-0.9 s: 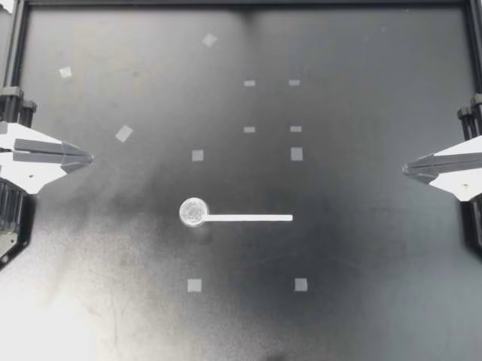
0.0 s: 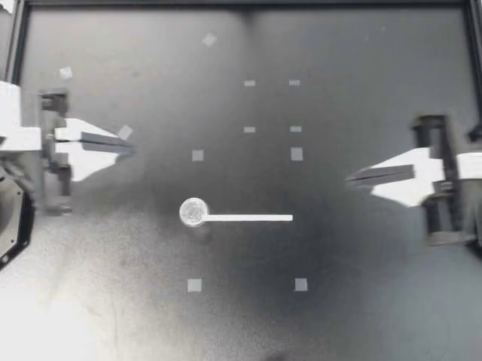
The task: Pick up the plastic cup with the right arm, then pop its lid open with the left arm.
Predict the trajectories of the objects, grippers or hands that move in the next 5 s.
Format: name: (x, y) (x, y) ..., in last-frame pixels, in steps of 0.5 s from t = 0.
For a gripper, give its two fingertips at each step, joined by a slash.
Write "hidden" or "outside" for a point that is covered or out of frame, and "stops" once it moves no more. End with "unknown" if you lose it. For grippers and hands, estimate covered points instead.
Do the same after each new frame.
translucent plastic cup: (194, 213) (194, 213) (194, 213) (194, 213) (194, 213) (194, 214) (194, 214) (194, 215) (194, 216) (199, 211) (207, 202)
clear plastic lid: (194, 211) (194, 211) (194, 211) (193, 212) (193, 212) (193, 213) (190, 213) (186, 214) (185, 215) (191, 210) (202, 200)
robot's left gripper: (121, 146)/(121, 146) (145, 166)/(145, 166) (156, 189)/(156, 189) (176, 204)/(176, 204) (177, 206)/(177, 206) (178, 208)/(178, 208) (178, 209)/(178, 209) (178, 210)/(178, 210) (178, 210)/(178, 210) (178, 209)/(178, 209) (167, 185)/(168, 195)
robot's right gripper: (361, 178)/(361, 178) (281, 206)/(280, 183) (234, 221)/(240, 182) (218, 231)/(227, 188) (207, 234)/(215, 191) (203, 236)/(211, 194) (201, 241)/(208, 198) (199, 241)/(204, 198) (197, 236)/(201, 203) (202, 229)/(204, 210) (217, 221)/(218, 200)

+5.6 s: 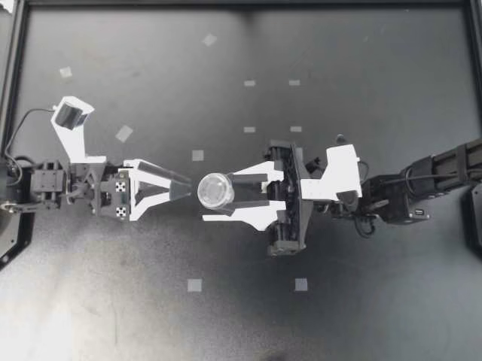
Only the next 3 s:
clear plastic lid: (214, 190) (209, 189) (246, 242) (278, 283) stops
robot's left gripper: (181, 180)/(180, 189) (185, 178)/(179, 187) (187, 177)/(178, 192) (186, 172)/(183, 208) (183, 167)/(182, 213) stops
robot's right gripper: (222, 207)/(221, 183) (217, 206)/(217, 182) (220, 214)/(220, 193) (220, 208)/(220, 186) (220, 213)/(220, 190) stops

